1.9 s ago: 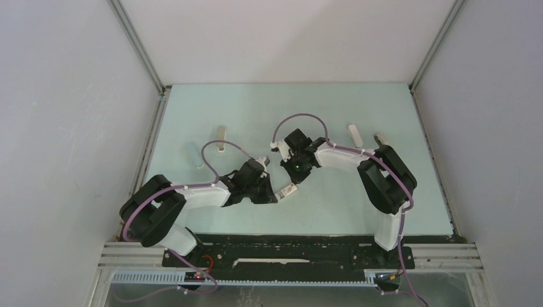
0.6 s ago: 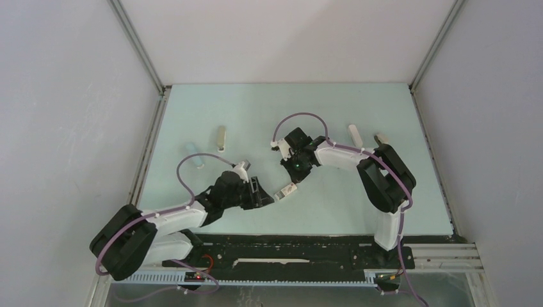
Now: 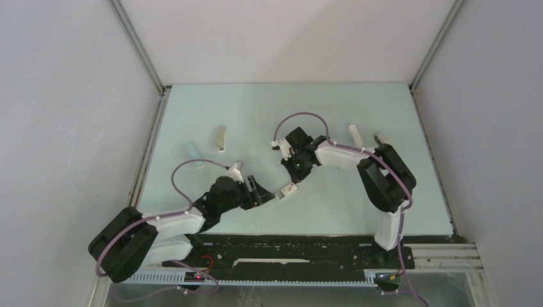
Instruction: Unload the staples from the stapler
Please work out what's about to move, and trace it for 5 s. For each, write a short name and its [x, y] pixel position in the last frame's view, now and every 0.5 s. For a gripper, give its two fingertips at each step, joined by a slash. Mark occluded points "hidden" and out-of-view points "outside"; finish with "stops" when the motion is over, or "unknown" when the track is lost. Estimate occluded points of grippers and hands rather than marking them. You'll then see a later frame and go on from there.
robot's left gripper: [264, 198]/[274, 195] [265, 200]/[274, 196] [268, 200]/[277, 195] [271, 199]/[278, 195] [271, 199]/[276, 196] [274, 197]/[277, 195] stops

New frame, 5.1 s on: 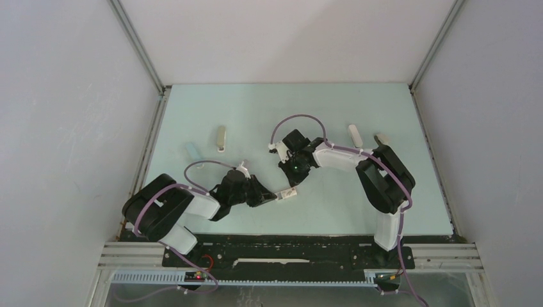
robot's right gripper: [293, 185]/[293, 184] [304, 182]/[305, 182] [305, 187]/[305, 186] [302, 189]/[302, 189] [300, 190]/[301, 190] [296, 193]/[297, 192] stops

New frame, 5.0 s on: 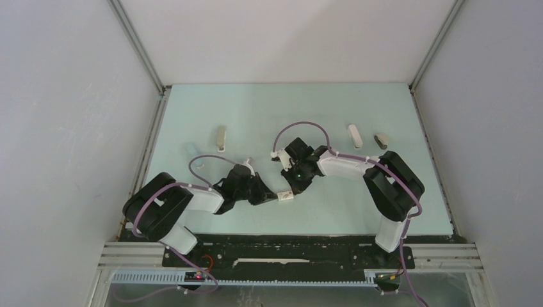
robot's left gripper: [277, 196]/[277, 196] [276, 195]/[276, 195] [259, 185]/[264, 184] [232, 176]/[248, 171] [217, 172]/[235, 164] [204, 153]/[222, 145] [201, 149]/[218, 140] [198, 149]/[215, 140] [195, 150]/[213, 141] [192, 148]/[209, 139] [192, 148]/[209, 139]
robot's right gripper: [294, 194]/[295, 193] [296, 191]/[297, 190] [311, 177]/[312, 176] [326, 162]/[328, 161] [344, 154]/[351, 150] [360, 135]/[373, 127] [358, 131]/[376, 118] stops

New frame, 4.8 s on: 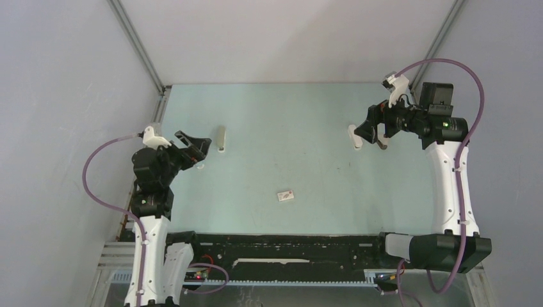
robot's left gripper: [192, 148]/[209, 139] [192, 148]/[208, 140] [194, 145]/[209, 137] [195, 145]/[209, 137] [194, 145]/[209, 137] [192, 145]/[208, 137] [190, 146]/[207, 139] [190, 146]/[207, 139] [183, 148]/[203, 141] [177, 155]/[199, 148] [176, 156]/[198, 149]
robot's right gripper: [356, 130]/[374, 119] [356, 129]/[373, 118] [354, 128]/[371, 120] [355, 127]/[372, 120] [355, 127]/[372, 120] [361, 126]/[378, 120] [368, 123]/[387, 119] [369, 122]/[389, 118] [368, 123]/[387, 119] [369, 122]/[388, 118] [372, 120]/[391, 116]

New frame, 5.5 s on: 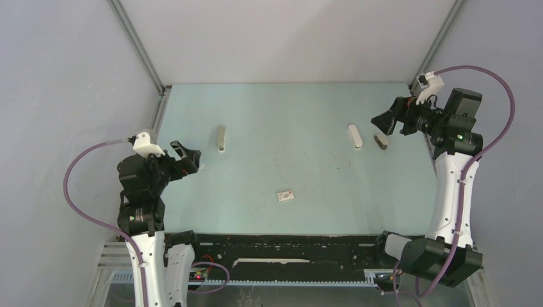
robot's left gripper: [176, 158]/[198, 151] [176, 158]/[198, 151] [175, 155]/[197, 148] [186, 154]/[205, 148] stops
robot's right gripper: [373, 119]/[393, 115] [374, 118]/[394, 114] [375, 120]/[394, 116] [368, 125]/[383, 122] [361, 131]/[377, 125] [362, 133]/[378, 126] [362, 134]/[378, 127] [362, 135]/[379, 128] [360, 135]/[377, 128] [365, 136]/[384, 128] [363, 136]/[381, 128]

